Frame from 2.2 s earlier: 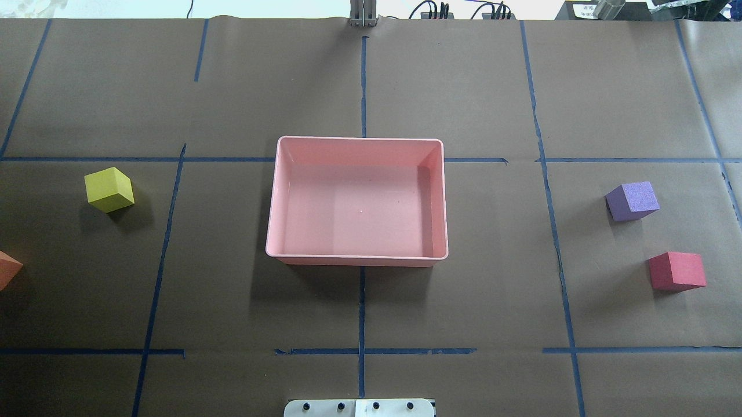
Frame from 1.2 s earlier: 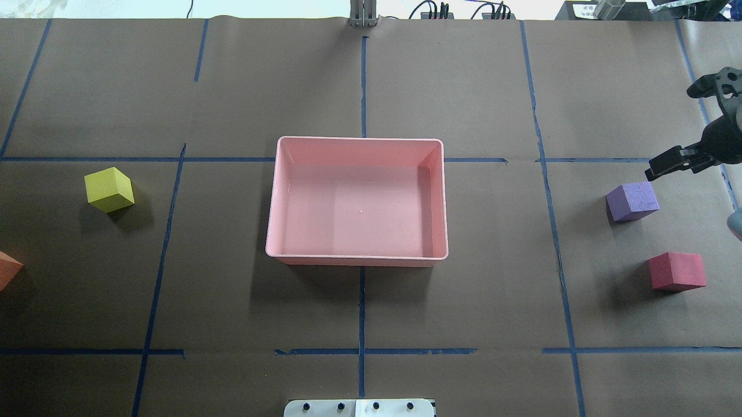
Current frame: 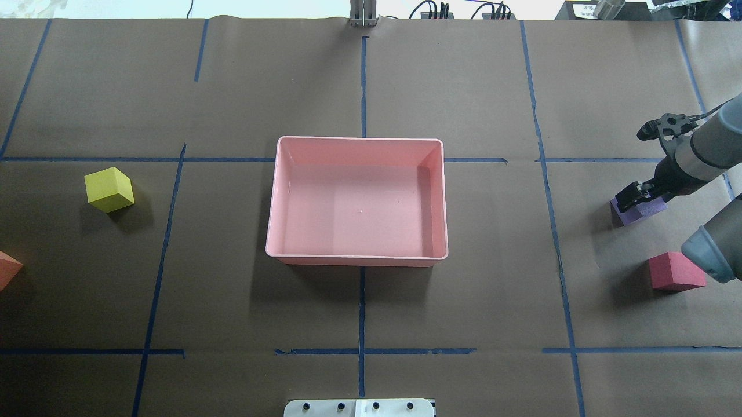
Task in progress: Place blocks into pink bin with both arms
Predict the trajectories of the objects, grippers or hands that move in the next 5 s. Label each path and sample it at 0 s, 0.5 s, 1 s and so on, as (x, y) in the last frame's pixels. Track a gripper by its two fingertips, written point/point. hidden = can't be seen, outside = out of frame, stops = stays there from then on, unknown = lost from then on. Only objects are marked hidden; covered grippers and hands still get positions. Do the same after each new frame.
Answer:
purple block: (638, 206) (616, 191) (594, 176) (531, 155) (441, 180) (402, 207) (386, 206) stops
robot's left gripper: outside outside outside outside outside outside outside outside outside (3, 173)/(48, 167) (61, 188)/(104, 176)
robot's right gripper: (620, 209)/(660, 200) (622, 212)/(649, 205) (594, 191)/(620, 185) (514, 157)/(543, 159) (423, 177)/(454, 182) (383, 205)/(422, 212) (391, 185)/(440, 191) (444, 139)/(495, 140) (542, 108)/(590, 99) (657, 104)/(701, 87) (721, 116)/outside

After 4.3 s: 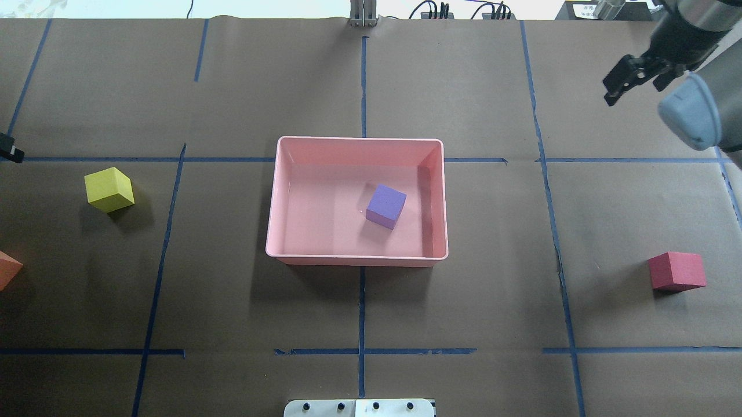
yellow block: (109, 190) (109, 190) (109, 190) (109, 190) (107, 192) (111, 189) (172, 174) (272, 157) (308, 169) (310, 176) (312, 180)
robot's left gripper: outside/(17, 157) (36, 183)/(80, 173) (74, 190)/(117, 178) (79, 198)/(121, 187) (86, 203)/(128, 193) (106, 195)/(132, 190) (175, 163)/(199, 159) (264, 162)/(290, 159) (296, 175)/(330, 175) (296, 185)/(342, 187) (295, 187)/(341, 188)
robot's right gripper: (608, 102)/(654, 88) (702, 112)/outside (728, 120)/outside (730, 123)/outside (732, 125)/outside (732, 125)/outside (729, 125)/outside (724, 124)/outside (723, 125)/outside (717, 157)/outside (696, 214)/outside

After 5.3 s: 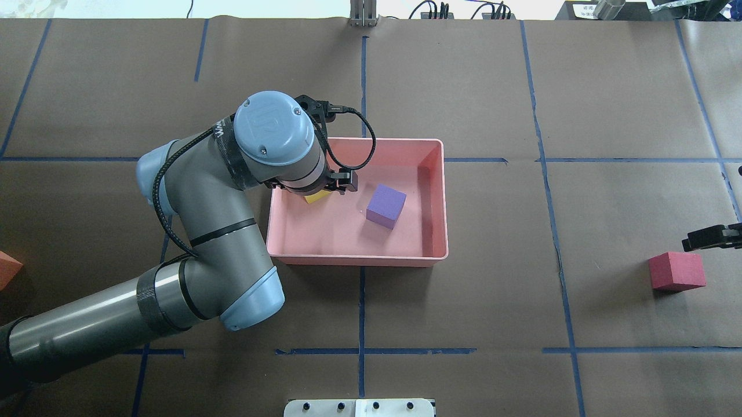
red block: (676, 271) (676, 271) (675, 271) (674, 271) (673, 270) (674, 270) (675, 270) (675, 270) (674, 269) (659, 260) (592, 219)
robot's left gripper: (294, 187)/(340, 189) (294, 187)/(340, 189) (292, 189)/(338, 191) (292, 189)/(338, 191) (292, 189)/(338, 191) (292, 189)/(338, 191) (292, 189)/(338, 191) (292, 192)/(338, 194) (293, 193)/(339, 195) (293, 192)/(339, 194) (262, 179)/(308, 186)
robot's right gripper: (686, 245)/(733, 242) (675, 269)/(721, 265) (666, 274)/(709, 269) (662, 273)/(705, 267) (660, 272)/(702, 266) (658, 270)/(700, 265) (660, 271)/(703, 266) (662, 275)/(704, 269) (654, 272)/(689, 266) (641, 264)/(669, 259) (579, 218)/(609, 216)

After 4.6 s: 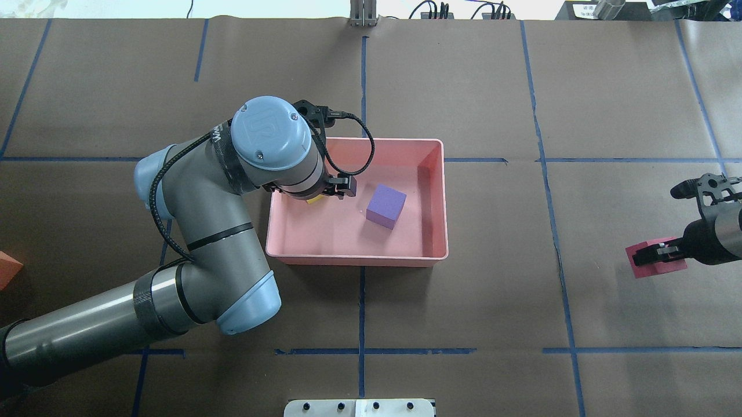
red block: (655, 257) (574, 207) (487, 197) (408, 215) (369, 234) (358, 231) stops
robot's left gripper: (292, 190)/(338, 193) (246, 173)/(292, 182) (150, 145)/(193, 162) (45, 134)/(82, 156) (12, 151)/(50, 171) outside/(13, 206) outside outside outside outside outside/(1, 286)
robot's right gripper: (633, 258)/(661, 253) (558, 205)/(588, 204) (466, 182)/(500, 186) (387, 207)/(421, 213) (349, 215)/(397, 225) (364, 196)/(414, 204) (430, 180)/(480, 182) (449, 180)/(499, 182) (452, 180)/(502, 181) (455, 180)/(505, 182) (458, 182)/(508, 183)

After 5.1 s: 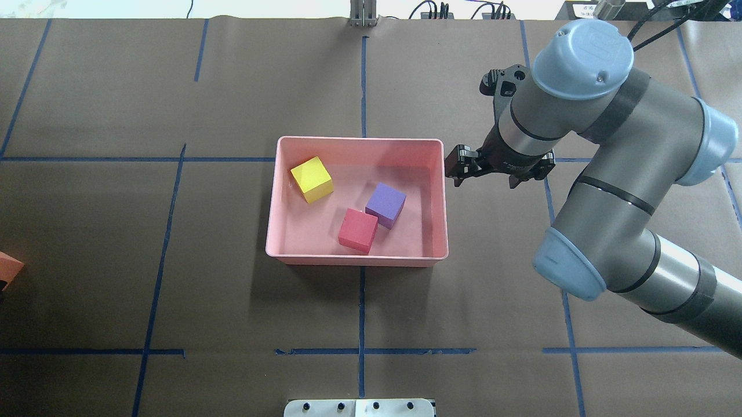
orange block: (3, 270) (26, 244) (71, 217) (131, 191) (212, 185) (292, 223) (303, 234) stops
robot's left gripper: outside/(4, 284) (7, 251)/(26, 263) (53, 212)/(75, 220) (129, 181)/(155, 183) (230, 204)/(261, 202) (270, 218)/(317, 213) (247, 216)/(297, 214) (149, 180)/(198, 192) outside/(29, 160) outside outside
robot's right gripper: (458, 182)/(508, 183) (459, 179)/(510, 180) (486, 169)/(536, 165) (561, 157)/(608, 147) (646, 155)/(690, 139) (665, 157)/(709, 141) (675, 161)/(719, 145) (735, 168)/outside outside outside outside

